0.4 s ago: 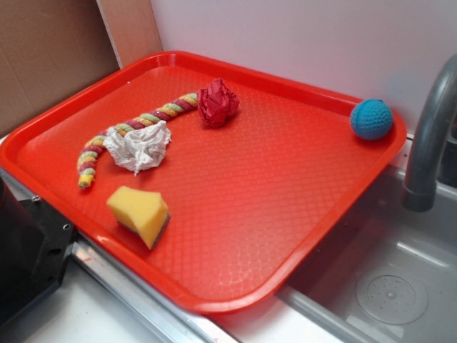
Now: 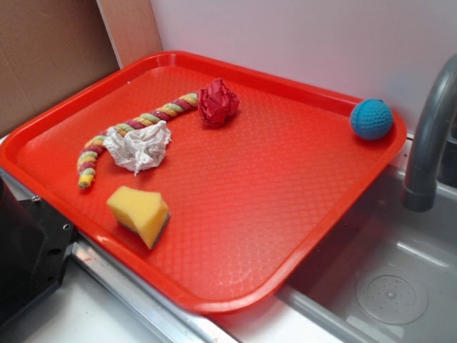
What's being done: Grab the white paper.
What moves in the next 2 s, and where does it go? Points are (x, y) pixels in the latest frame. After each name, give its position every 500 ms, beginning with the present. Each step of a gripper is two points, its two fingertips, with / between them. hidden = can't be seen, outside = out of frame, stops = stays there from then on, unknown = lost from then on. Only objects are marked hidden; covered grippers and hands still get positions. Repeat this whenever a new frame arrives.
crumpled white paper: (139, 146) (138, 146) (136, 145) (132, 145) (129, 145)
robot's right gripper: outside (84, 44)/(108, 72) (127, 124)/(141, 152) (130, 153)/(143, 175) (118, 139)/(126, 149)

